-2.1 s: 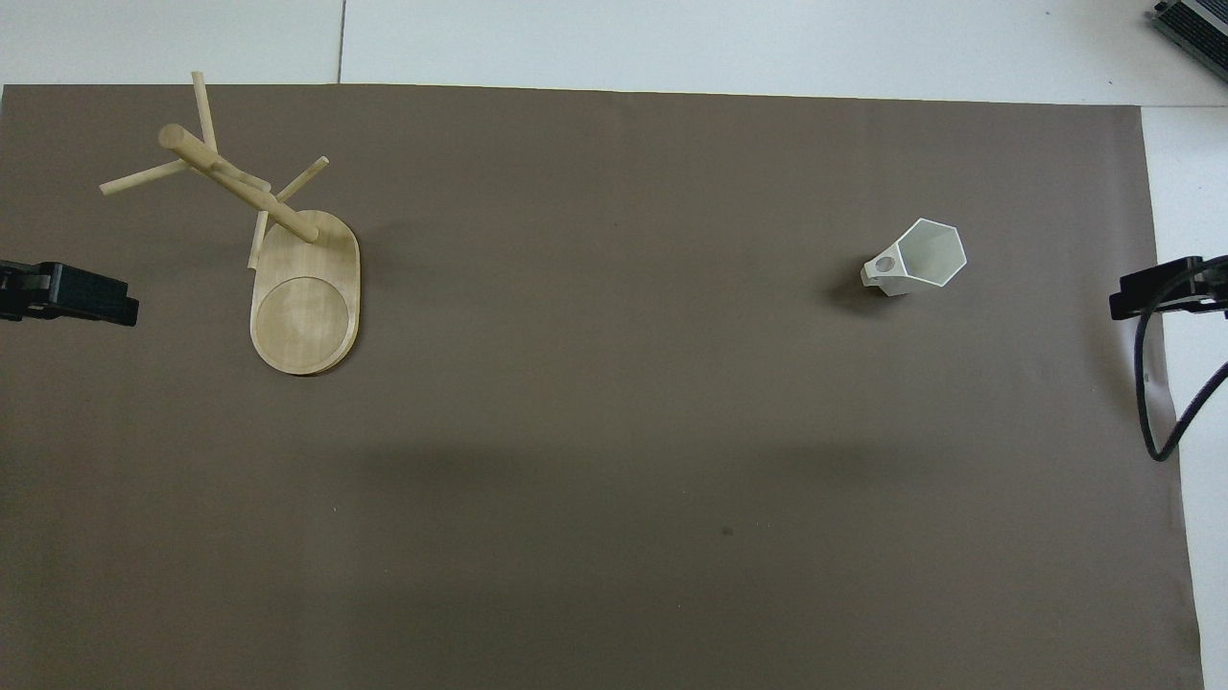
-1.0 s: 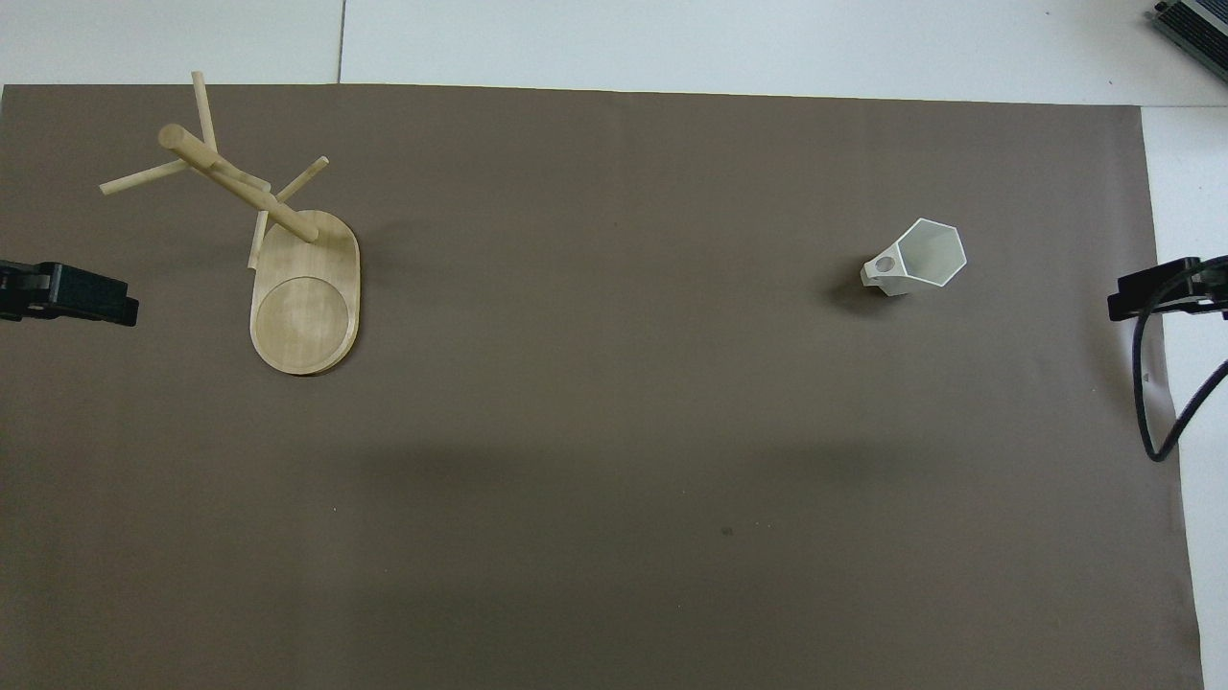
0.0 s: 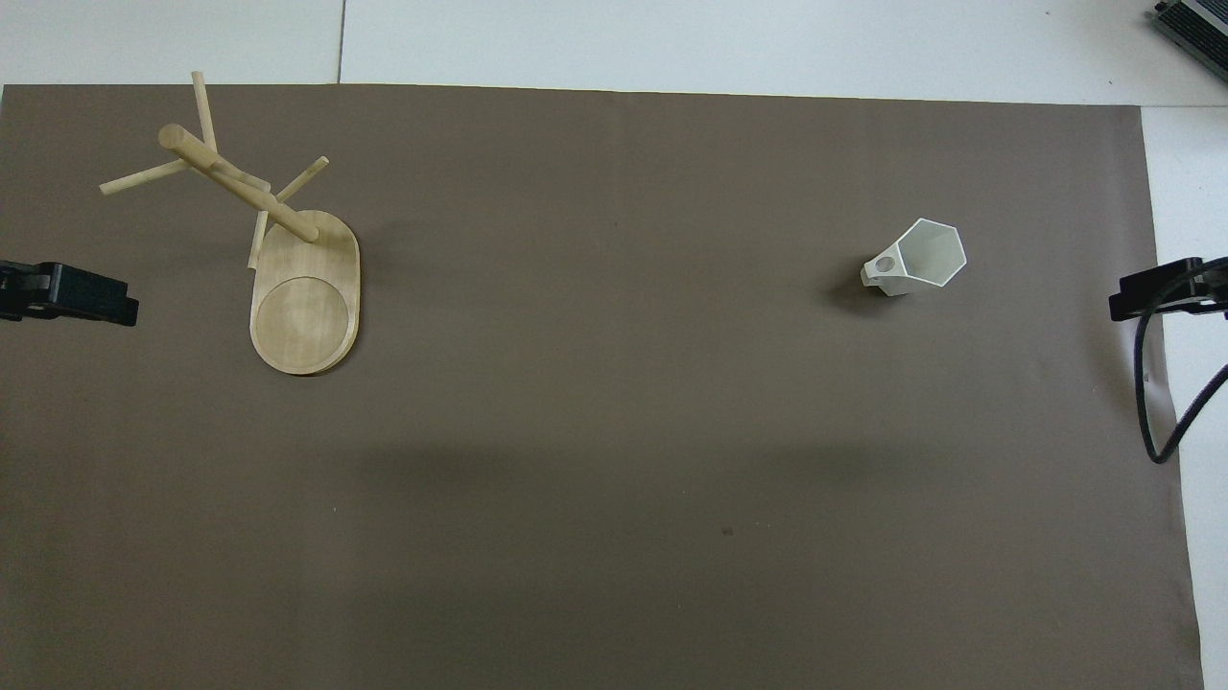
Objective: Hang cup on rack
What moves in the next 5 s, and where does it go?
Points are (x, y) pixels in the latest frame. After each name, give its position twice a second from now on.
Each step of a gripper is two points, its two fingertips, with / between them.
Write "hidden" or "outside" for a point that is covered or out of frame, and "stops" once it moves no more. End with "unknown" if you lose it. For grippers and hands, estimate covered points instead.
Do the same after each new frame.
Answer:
robot's right gripper: (1226, 307)/(1120, 308) (1226, 307)/(1119, 308) (1226, 308)/(1119, 308) (1222, 306)/(1115, 306) (1185, 273)/(1084, 273) (1102, 258)/(1015, 261) (1032, 234)/(955, 238) (1006, 234)/(934, 239) (993, 253)/(923, 255) (984, 257)/(927, 258) (962, 258)/(943, 258)

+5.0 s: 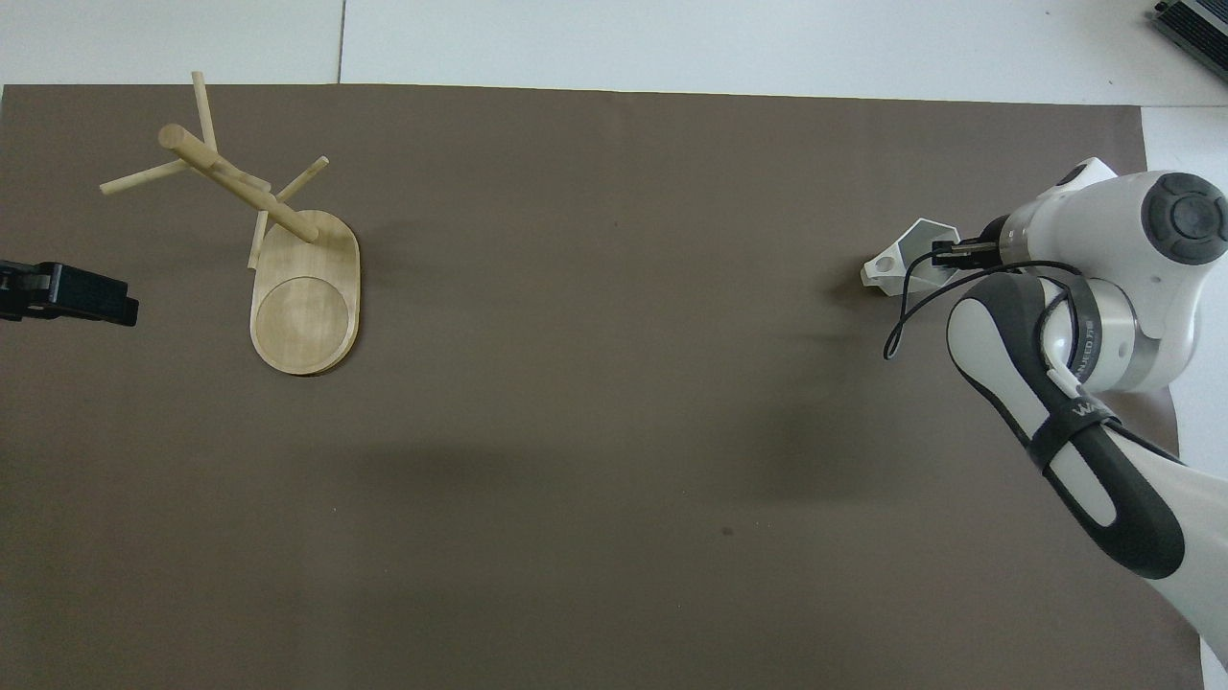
white faceted cup: (917, 257) (921, 253) (926, 252) (931, 244) (922, 236) (888, 227) (783, 216) (699, 200) (614, 176) (521, 203) (437, 262)
robot's left gripper: (123, 311)/(15, 307) (123, 311)/(15, 307) (123, 311)/(15, 307) (122, 316)/(14, 313) (122, 349)/(9, 360) (142, 396)/(29, 422) (207, 416)/(117, 482) (259, 367)/(221, 468) (305, 291)/(304, 397) (323, 222)/(332, 324) (330, 200)/(337, 302)
robot's right gripper: (964, 257)/(941, 258) (956, 257)/(951, 257) (957, 257)/(953, 257) (974, 249)/(970, 249) (953, 239)/(949, 239) (887, 231)/(882, 230) (797, 232)/(794, 231) (732, 219)/(729, 217) (657, 197)/(654, 195) (556, 223)/(552, 221) (482, 285)/(477, 284)

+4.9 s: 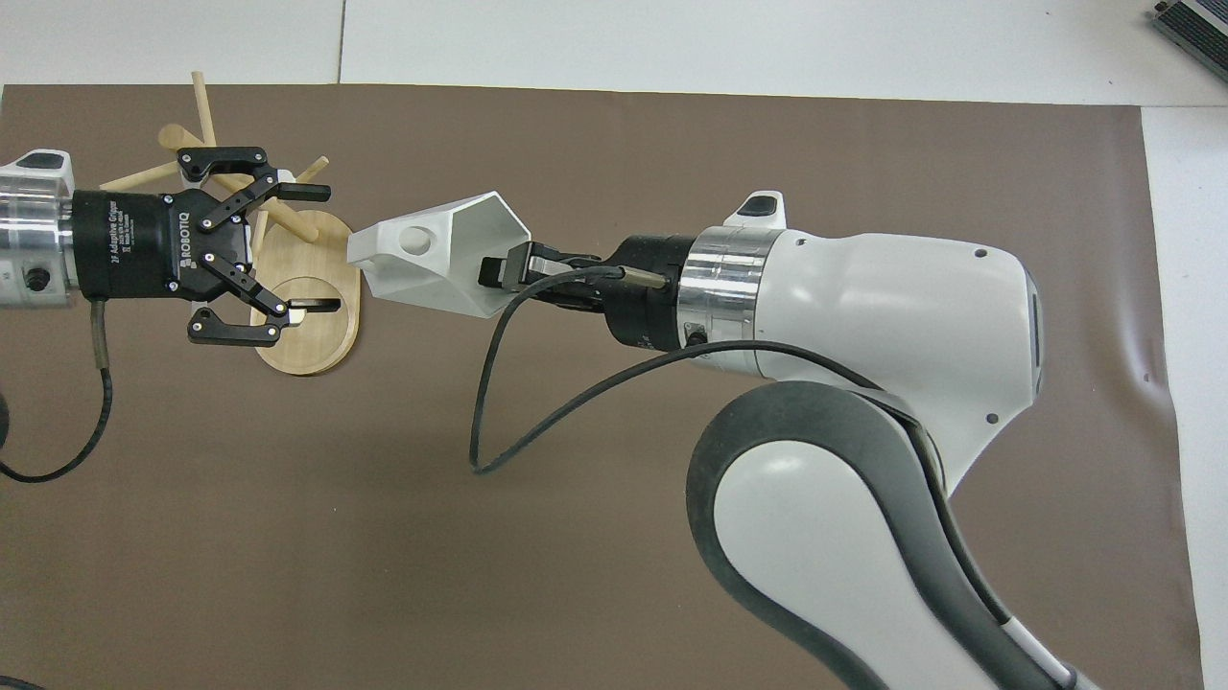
white faceted cup: (443, 255) (418, 282) (418, 282) (418, 282) (418, 282) (418, 282) (420, 291) (408, 302) (340, 291) (341, 263) (348, 238)
robot's left gripper: (325, 197)/(334, 298) (343, 227)/(339, 331) (355, 234)/(348, 340) (379, 239)/(371, 345) (390, 252)/(384, 330) (390, 253)/(384, 331) (388, 259)/(382, 335) (372, 275)/(365, 347) (299, 274)/(302, 338) (312, 267)/(335, 315) (307, 257)/(341, 295)
robot's right gripper: (491, 275)/(487, 274) (470, 299)/(466, 298) (470, 299)/(466, 298) (470, 299)/(466, 298) (472, 299)/(467, 298) (483, 302)/(458, 296) (523, 308)/(445, 293) (527, 307)/(449, 293) (634, 248)/(556, 245) (773, 188)/(704, 172) (942, 155)/(876, 149)

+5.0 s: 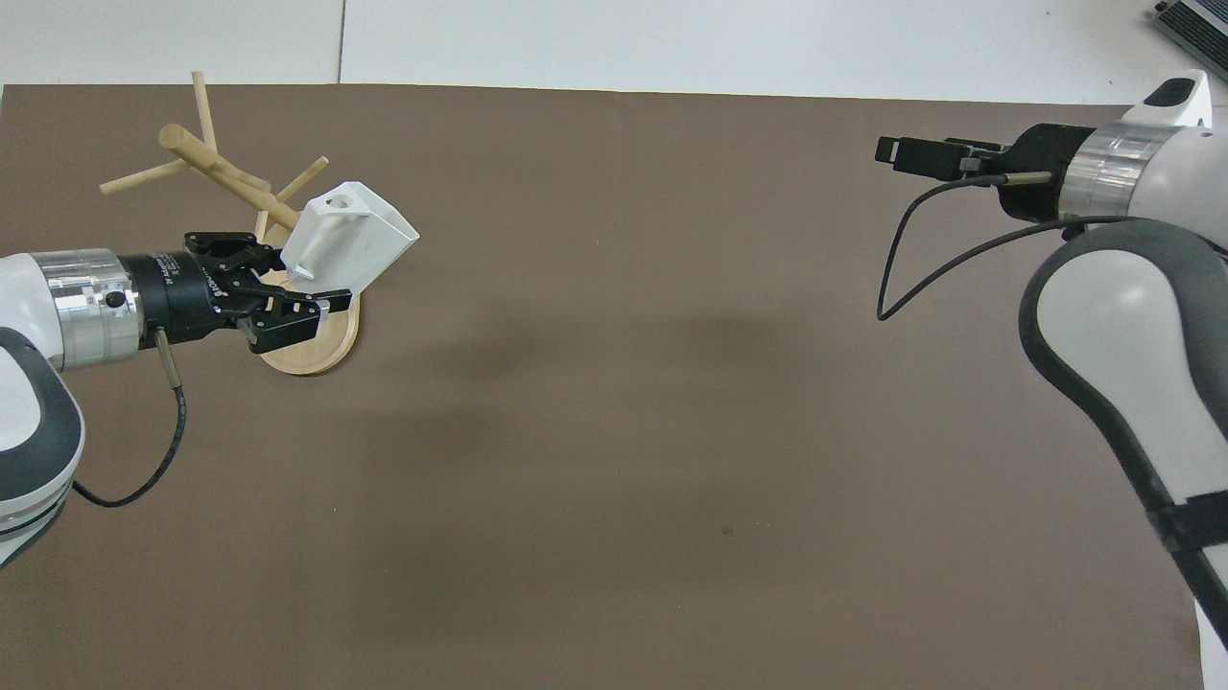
white faceted cup: (349, 240) (328, 217) (312, 206) (309, 207) (304, 203) (295, 200) (284, 196) (273, 192) stops
robot's left gripper: (308, 258)/(341, 296) (292, 245)/(332, 273) (276, 236)/(321, 256) (276, 240)/(321, 257) (271, 237)/(317, 250) (265, 236)/(312, 245) (257, 235)/(303, 240) (249, 234)/(294, 233) (246, 234)/(291, 230) (240, 236)/(298, 232) (209, 240)/(263, 236)
robot's right gripper: (934, 155)/(868, 149) (1080, 159)/(1004, 156) (1156, 180)/(1066, 187) (1191, 234)/(1096, 237) (1196, 285)/(1097, 286) (1198, 318)/(1100, 315) (1216, 330)/(1116, 325) (1221, 334)/(1122, 327) stops

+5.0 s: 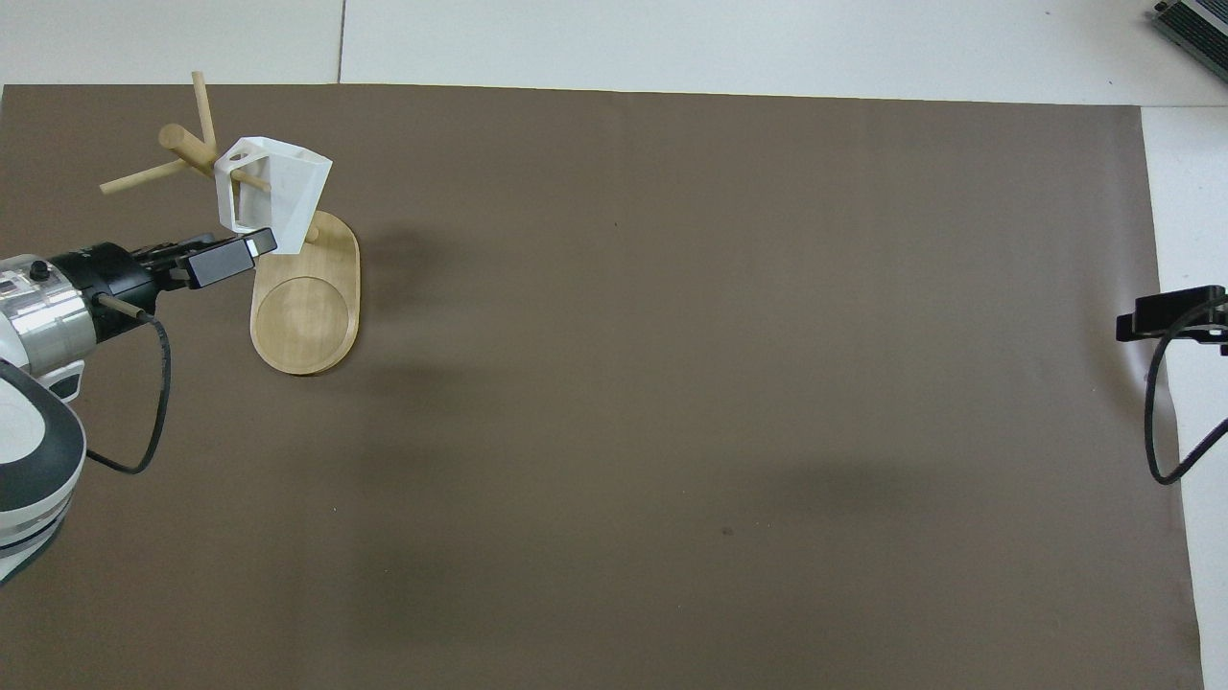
robot's left gripper: (213, 240)/(267, 235) (166, 241)/(231, 255) (102, 232)/(182, 268) (109, 223)/(175, 294) (147, 243)/(159, 340) (151, 268)/(103, 355) (133, 288)/(42, 340) (142, 345)/(30, 356) (162, 345)/(51, 352) (157, 334)/(44, 334) (154, 337)/(42, 336)

